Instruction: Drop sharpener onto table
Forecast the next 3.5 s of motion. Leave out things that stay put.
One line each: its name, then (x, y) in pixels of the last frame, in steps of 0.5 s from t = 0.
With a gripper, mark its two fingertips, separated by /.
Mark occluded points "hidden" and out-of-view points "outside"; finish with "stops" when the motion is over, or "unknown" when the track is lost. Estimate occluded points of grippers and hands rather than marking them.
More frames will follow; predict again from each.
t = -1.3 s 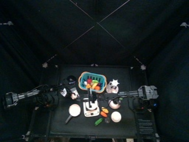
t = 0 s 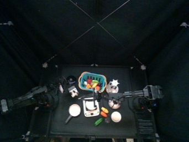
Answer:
knife sharpener: (83, 97) (92, 96) (101, 95) (104, 99) (104, 101) (104, 100) (104, 100) (104, 103)
robot's left gripper: (70, 81)/(73, 86) (72, 82)/(74, 87) (72, 84)/(74, 89) stops
robot's right gripper: (84, 99)/(84, 97) (94, 93)/(94, 90) (106, 92)/(106, 90) (106, 96)/(107, 94) (105, 96)/(105, 94) (104, 96)/(105, 94) (104, 97)/(105, 92) (104, 97)/(105, 92)

